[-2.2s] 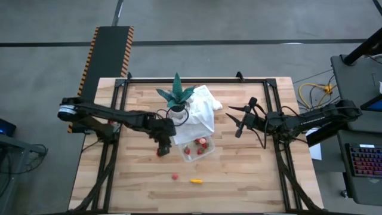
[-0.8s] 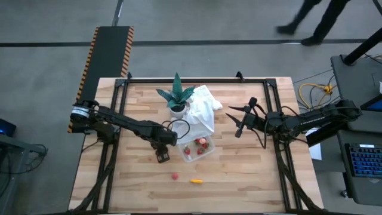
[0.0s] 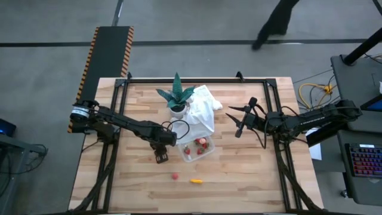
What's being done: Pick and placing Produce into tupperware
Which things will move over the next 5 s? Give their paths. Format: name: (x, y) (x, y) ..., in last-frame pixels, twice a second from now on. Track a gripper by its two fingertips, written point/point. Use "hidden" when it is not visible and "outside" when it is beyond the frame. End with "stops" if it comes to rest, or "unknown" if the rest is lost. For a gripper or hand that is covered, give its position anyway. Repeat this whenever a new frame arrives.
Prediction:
robot's left gripper: (165, 150)/(166, 152) (164, 150)/(165, 152) (164, 152)/(164, 152) (170, 151)/(170, 151) (187, 147)/(187, 147) (194, 143)/(194, 143) (195, 146)/(195, 146) (197, 145)/(197, 145) (198, 142)/(197, 146) (181, 132)/(179, 137) (150, 126)/(150, 131)

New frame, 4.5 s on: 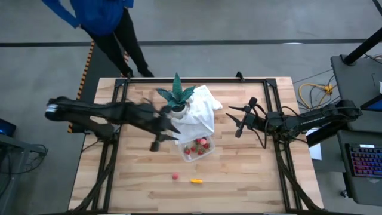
robot's left gripper: (181, 132)/(179, 137) (150, 126)/(150, 131) (155, 142)/(154, 146) (167, 158)/(166, 163) (169, 165)/(169, 172) (172, 169)/(173, 176) (174, 174)/(176, 180) (174, 174)/(176, 180) (174, 176)/(177, 182) stops

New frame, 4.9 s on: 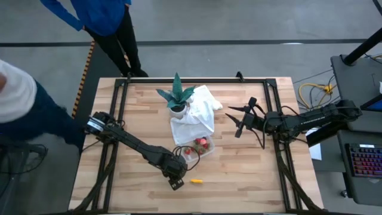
robot's left gripper: (175, 177)/(178, 182) (176, 176)/(179, 182) (176, 176)/(179, 182) (177, 178)/(178, 180) (178, 172)/(179, 174) (183, 154)/(184, 157) (189, 144)/(189, 146) (189, 143)/(189, 146) (192, 140)/(192, 147) (193, 133)/(193, 141) (194, 150)/(193, 159)

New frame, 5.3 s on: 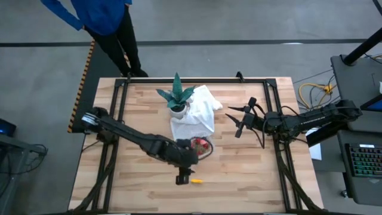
robot's left gripper: (195, 161)/(194, 169) (194, 172)/(193, 181) (195, 174)/(194, 183) (199, 176)/(200, 185) (196, 177)/(197, 185) (195, 180)/(195, 188) (196, 179)/(196, 187) (196, 179)/(196, 186) (196, 182)/(196, 182) (196, 172)/(196, 172) (193, 146)/(193, 146)

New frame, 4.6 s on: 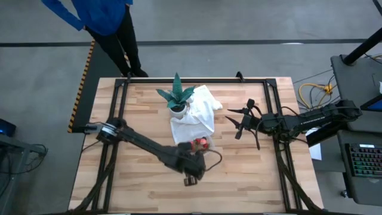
robot's left gripper: (195, 166)/(195, 166) (193, 146)/(193, 146) (191, 147)/(191, 148) (195, 147)/(196, 152) (196, 137)/(195, 145) (162, 122)/(162, 129) (163, 116)/(165, 123) (160, 105)/(162, 111) (145, 103)/(147, 108) (145, 110)/(145, 110) (143, 111)/(143, 111)
robot's right gripper: (225, 115)/(227, 110) (225, 115)/(227, 110) (225, 115)/(227, 110) (225, 115)/(227, 110) (225, 116)/(227, 111) (225, 115)/(227, 110) (225, 111)/(227, 106) (242, 100)/(245, 95) (261, 104)/(262, 100) (252, 112)/(252, 112) (250, 128)/(250, 128)

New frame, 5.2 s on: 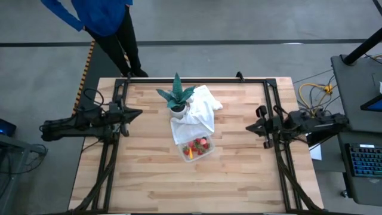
robot's left gripper: (143, 111)/(143, 111) (145, 114)/(145, 114) (147, 117)/(147, 117) (152, 124)/(152, 124) stops
robot's right gripper: (246, 128)/(246, 128) (243, 118)/(243, 118) (241, 117)/(241, 117) (240, 119)/(240, 119) (239, 120)/(239, 120) stops

